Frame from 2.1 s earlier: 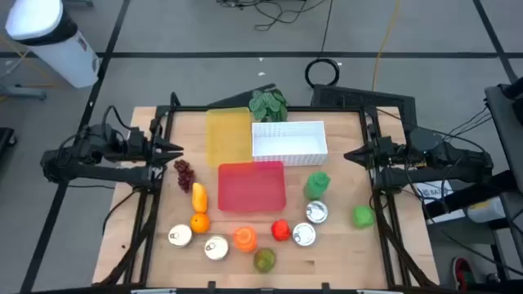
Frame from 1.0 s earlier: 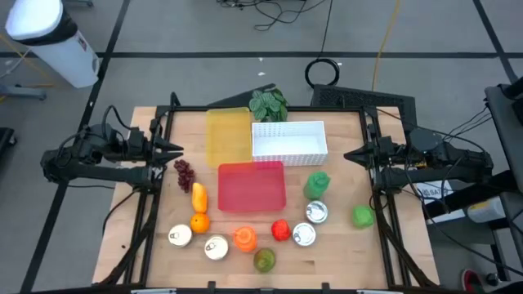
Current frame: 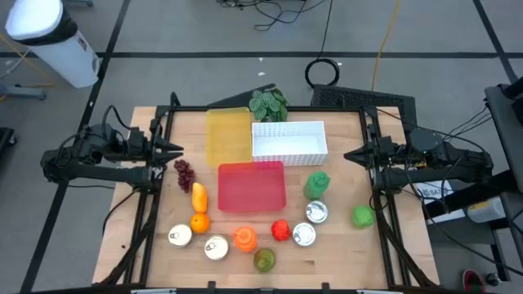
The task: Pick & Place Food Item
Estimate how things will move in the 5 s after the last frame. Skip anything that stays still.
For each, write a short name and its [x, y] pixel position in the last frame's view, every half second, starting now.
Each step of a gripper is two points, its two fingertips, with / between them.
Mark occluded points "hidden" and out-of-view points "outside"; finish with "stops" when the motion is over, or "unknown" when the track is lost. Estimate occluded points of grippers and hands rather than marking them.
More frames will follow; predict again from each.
robot's left gripper: [186, 149]/[186, 154] [186, 149]/[186, 154] [186, 149]/[186, 154] [186, 149]/[186, 154] [186, 149]/[186, 154] [186, 149]/[186, 154] [186, 149]/[186, 154] [186, 149]/[186, 154] [187, 148]/[187, 154] [197, 160]/[197, 165] [189, 152]/[189, 156]

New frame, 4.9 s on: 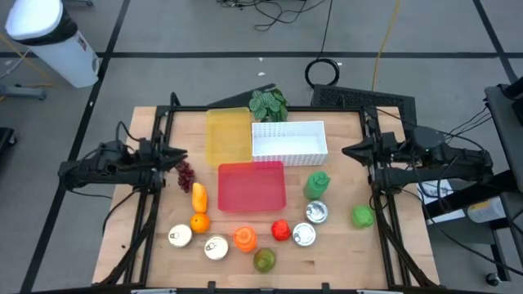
green bottle: [316, 185] [316, 185] [316, 185] [316, 185] [316, 185] [315, 185] [315, 185] [309, 177] [294, 154] [298, 114] [303, 125]
robot's right gripper: [341, 150]/[341, 150] [326, 156]/[326, 156] [333, 161]/[332, 157] [312, 178]/[312, 157] [317, 182]/[318, 164] [316, 189]/[317, 171] [317, 185]/[318, 173] [318, 177]/[318, 165] [306, 156]/[309, 142] [303, 114]/[310, 103] [306, 126]/[313, 117]

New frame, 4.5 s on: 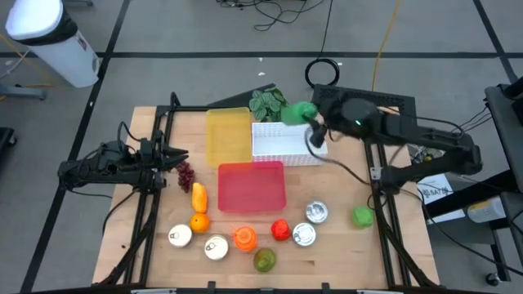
green bottle: [298, 114] [303, 125] [309, 137] [309, 141] stops
robot's left gripper: [189, 152]/[189, 156] [189, 152]/[189, 156] [189, 152]/[189, 156] [189, 152]/[189, 156] [189, 152]/[189, 156] [189, 152]/[189, 156] [187, 148]/[187, 152] [213, 153]/[212, 159] [239, 200]/[236, 217] [248, 229]/[244, 244] [249, 226]/[247, 243]
robot's right gripper: [303, 114]/[310, 103] [306, 126]/[313, 117] [305, 137]/[311, 128] [305, 139]/[311, 130] [310, 132]/[318, 120] [322, 145]/[327, 132] [321, 162]/[322, 147] [323, 168]/[322, 152] stops

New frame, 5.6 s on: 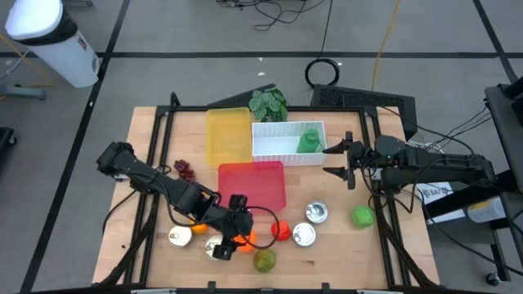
orange bottle: [245, 238] [245, 238] [252, 220] [259, 201] [269, 134] [270, 137] stops
robot's left gripper: [251, 224]/[246, 244] [252, 230]/[246, 249] [248, 223]/[244, 237] [258, 191]/[258, 207] [263, 118]/[266, 132] [269, 124]/[273, 135] [271, 130]/[275, 141] [272, 129]/[276, 141] [271, 128]/[277, 142] [274, 121]/[278, 138] [267, 139]/[268, 160]

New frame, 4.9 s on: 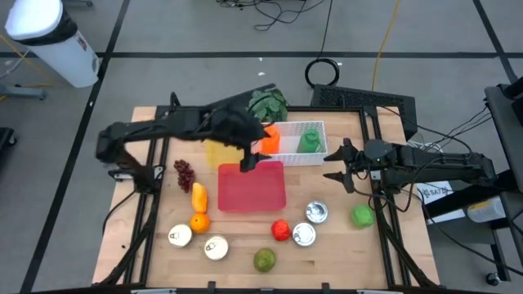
robot's left gripper: [269, 137]/[270, 157] [256, 149]/[258, 169] [257, 150]/[258, 170] stops
robot's right gripper: [323, 175]/[323, 161] [332, 195]/[320, 181] [325, 206]/[324, 192] [355, 212]/[367, 205] [355, 220]/[368, 213] [358, 217]/[368, 211] [339, 198]/[348, 191] [309, 200]/[310, 190] [304, 222]/[301, 204] [357, 226]/[367, 210] [367, 226]/[378, 212]

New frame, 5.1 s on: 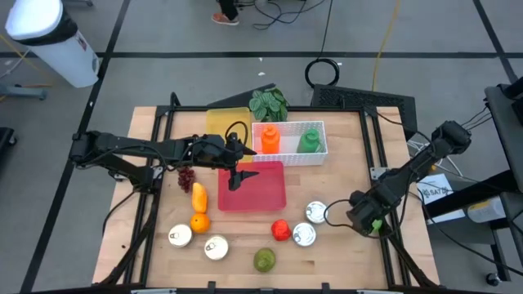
green apple: [371, 221] [348, 211] [324, 201] [304, 191] [294, 184] [294, 183] [292, 182] [288, 181] [284, 178] stops
robot's left gripper: [256, 153]/[258, 172] [256, 153]/[258, 172] [256, 154]/[259, 172] [262, 150]/[265, 167] [274, 165]/[275, 184] [280, 176]/[277, 197] [280, 167]/[282, 189] [284, 172]/[283, 192] [284, 174]/[283, 192] [283, 175]/[282, 191] [280, 169]/[279, 186]
robot's right gripper: [366, 227]/[376, 213] [346, 216]/[353, 203] [326, 209]/[330, 194] [296, 196]/[297, 182] [286, 186]/[289, 179] [286, 186]/[294, 173] [283, 188]/[290, 174] [279, 187]/[285, 176] [274, 178]/[282, 167] [274, 182]/[280, 169] [275, 182]/[281, 173]

